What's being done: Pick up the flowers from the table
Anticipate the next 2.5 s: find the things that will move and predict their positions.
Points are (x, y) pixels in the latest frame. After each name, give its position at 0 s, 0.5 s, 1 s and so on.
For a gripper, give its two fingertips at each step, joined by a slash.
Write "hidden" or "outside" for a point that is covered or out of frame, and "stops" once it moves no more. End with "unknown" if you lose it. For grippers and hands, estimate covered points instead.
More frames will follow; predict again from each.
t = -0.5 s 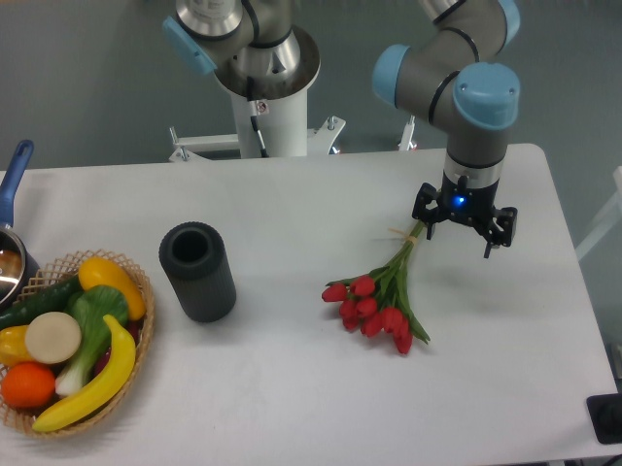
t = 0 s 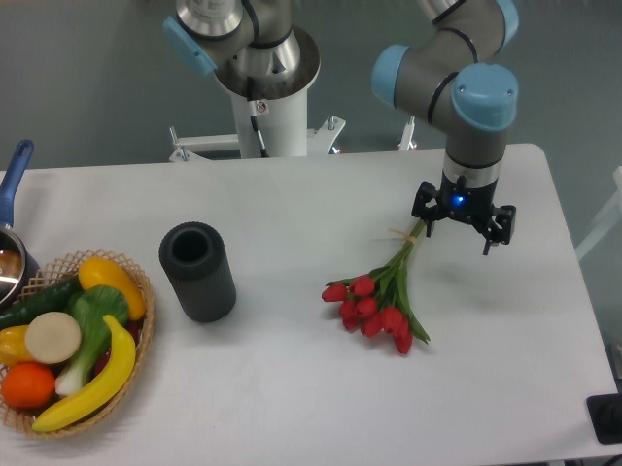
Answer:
red tulip bouquet: (386, 284) (386, 284) (385, 284) (380, 286) (390, 286) (400, 285)
robot gripper: (428, 236)/(486, 254) (416, 237)/(471, 255) (378, 245)/(428, 268) (355, 255)/(398, 281) (379, 258)/(405, 273) (402, 261)/(413, 265)

